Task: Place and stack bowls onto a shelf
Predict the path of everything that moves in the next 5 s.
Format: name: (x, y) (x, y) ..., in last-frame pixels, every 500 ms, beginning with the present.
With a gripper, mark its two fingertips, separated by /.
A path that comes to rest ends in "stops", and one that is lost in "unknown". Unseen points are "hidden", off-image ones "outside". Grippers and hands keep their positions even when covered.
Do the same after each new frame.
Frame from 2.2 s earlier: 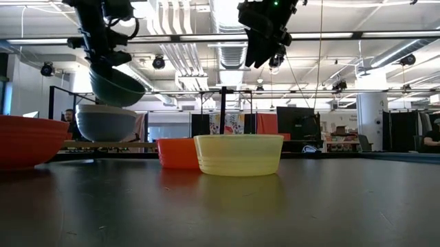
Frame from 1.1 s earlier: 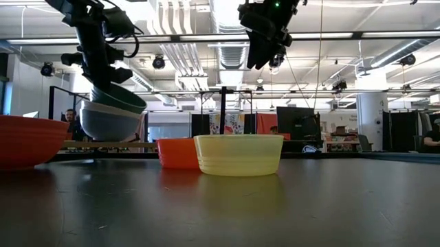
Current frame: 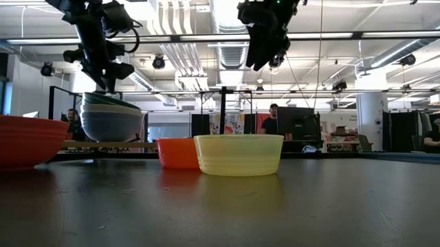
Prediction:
red bowl: (25, 142) (25, 142) (25, 142) (25, 142) (25, 142) (24, 142) (74, 96) (113, 62) (110, 83) (111, 92) (114, 92)
left gripper: (104, 91)/(113, 94) (82, 91)/(86, 92) (60, 91)/(59, 91) (37, 91)/(32, 89) (26, 123)/(25, 121) (18, 143)/(21, 139) (72, 93)/(72, 89) (116, 57)/(113, 52) (116, 78)/(113, 74) (119, 89)/(117, 85) (123, 89)/(121, 86)
right gripper: (247, 68)/(255, 71) (251, 64)/(259, 70) (256, 61)/(264, 69) (260, 57)/(268, 68) stops

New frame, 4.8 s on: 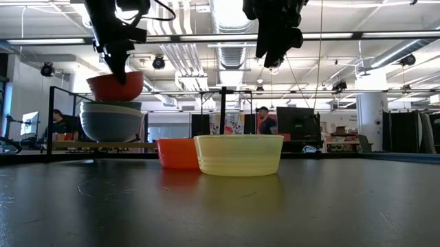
red bowl: (115, 89) (113, 97) (111, 102) stops
left gripper: (124, 86)/(122, 82) (121, 94)/(119, 91) (119, 94)/(116, 91) (119, 81)/(114, 79) (128, 65)/(124, 63) (138, 55)/(134, 53) (143, 52)/(139, 50) (145, 51)/(141, 49) (147, 50)/(144, 48) (149, 49)/(145, 47) (158, 40)/(155, 38)
right gripper: (259, 58)/(267, 69) (259, 59)/(267, 69) (265, 67)/(273, 76) (272, 69)/(281, 80) (295, 75)/(307, 87) outside outside outside outside outside (278, 73)/(283, 69)

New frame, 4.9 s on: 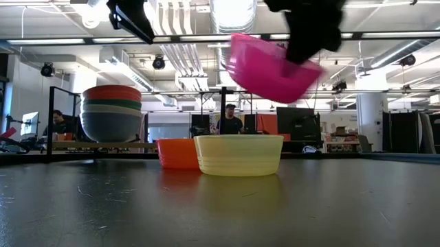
pink plastic bowl: (272, 69) (233, 54) (218, 32) (207, 18) (201, 16) (198, 21) (192, 39) (181, 67) (174, 92) (178, 111) (181, 127)
left gripper: (152, 45)/(149, 43) (180, 19)/(176, 21) outside outside (197, 6)/(195, 1) (194, 12)/(192, 7) (193, 34)/(191, 30) (180, 63)/(181, 60) (171, 89)/(173, 86) (174, 109)/(177, 107) (174, 123)/(179, 121)
right gripper: (286, 77)/(291, 73) (247, 56)/(251, 52) (232, 35)/(233, 30) (222, 22)/(221, 16) (217, 21)/(218, 15) (214, 26)/(212, 15) (205, 32)/(216, 35) (225, 49)/(238, 58) (243, 68)/(257, 79) (251, 86)/(266, 97) (257, 99)/(273, 110)

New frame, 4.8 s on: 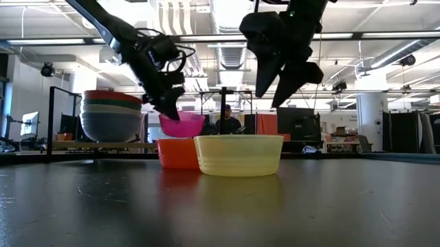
yellow plastic bowl: (239, 155) (239, 155) (239, 155) (239, 155) (245, 155) (251, 134) (243, 82) (243, 61) (239, 46) (232, 37) (224, 27)
left gripper: (177, 121)/(179, 119) (170, 124)/(177, 124) (173, 117)/(180, 116) (181, 91)/(186, 87) (186, 59)/(189, 51) (187, 50)/(189, 41) (191, 47)/(192, 36) (202, 19)/(204, 12) (208, 9)/(209, 2) (210, 10)/(210, 2) (212, 11)/(210, 3)
right gripper: (258, 97)/(273, 108) (256, 101)/(272, 113) (260, 105)/(278, 117) (267, 122)/(286, 133) (275, 149)/(289, 155) (273, 135)/(281, 135) (258, 85)/(265, 83) (256, 58)/(260, 55) (250, 40)/(254, 37) (242, 29)/(245, 26) (235, 18)/(237, 14)

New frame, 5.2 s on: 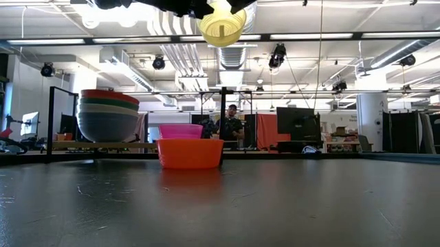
yellow plastic bowl: (221, 23) (219, 25) (219, 35) (210, 53) (190, 83) (181, 109) (180, 126) (179, 131) stops
left gripper: (213, 12)/(210, 3) (212, 17)/(210, 13) (213, 29)/(211, 26) (204, 47)/(203, 44) (184, 77)/(184, 74) (174, 103)/(176, 101) (172, 119)/(176, 117) (167, 120)/(174, 119) (161, 110)/(168, 109) (154, 83)/(161, 80) (138, 59)/(144, 54)
right gripper: (232, 14)/(234, 10) (230, 14)/(232, 10) (230, 19)/(239, 19) (245, 11)/(257, 16) (251, 29)/(263, 33) (249, 56)/(260, 59) (242, 82)/(253, 84) (227, 103)/(239, 105) (209, 125)/(224, 126) (209, 151)/(223, 152) (213, 155)/(220, 155)

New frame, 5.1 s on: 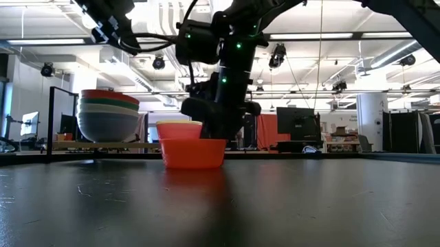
orange plastic bowl: (193, 154) (197, 152) (202, 84) (213, 54) (217, 46) (210, 46) (203, 45) (195, 56) (185, 85) (181, 111) (178, 120)
left gripper: (135, 55)/(140, 49) (137, 54)/(142, 48) (147, 50)/(151, 44) (181, 18)/(184, 10) (198, 13)/(199, 8) (198, 24)/(198, 20) (197, 35)/(197, 31) (192, 53)/(192, 49) (181, 83)/(183, 80) (175, 108)/(177, 105) (171, 115)/(174, 113)
right gripper: (213, 154)/(219, 154) (211, 140)/(216, 139) (214, 77)/(218, 74) (223, 46)/(226, 43) (224, 37)/(227, 34) (218, 34)/(221, 31) (212, 31)/(215, 27) (215, 43)/(221, 41) (235, 59)/(245, 61) (253, 67)/(262, 70) (253, 68)/(263, 70)

